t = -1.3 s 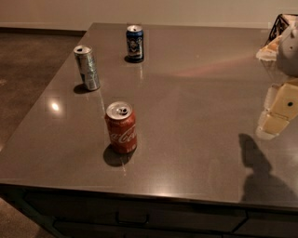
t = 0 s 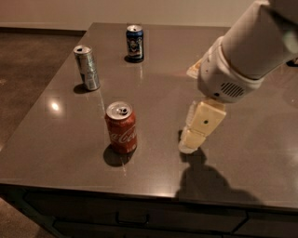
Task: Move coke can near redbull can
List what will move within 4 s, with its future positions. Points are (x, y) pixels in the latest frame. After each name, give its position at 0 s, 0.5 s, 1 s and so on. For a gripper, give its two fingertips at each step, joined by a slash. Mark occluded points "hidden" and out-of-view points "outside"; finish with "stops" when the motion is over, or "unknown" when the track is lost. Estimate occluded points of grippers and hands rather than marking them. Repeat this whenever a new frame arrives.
red coke can: (122, 128) (122, 128) (122, 128) (121, 127) (116, 114) (109, 95) (102, 76) (100, 69) (101, 71)
robot gripper: (186, 150)/(189, 73) (156, 151)/(160, 80) (130, 151)/(137, 86) (123, 141)/(128, 106) (115, 124)/(119, 100) (106, 102)/(111, 80) (97, 81)/(103, 61) (95, 74)/(101, 54) (95, 75)/(102, 57)

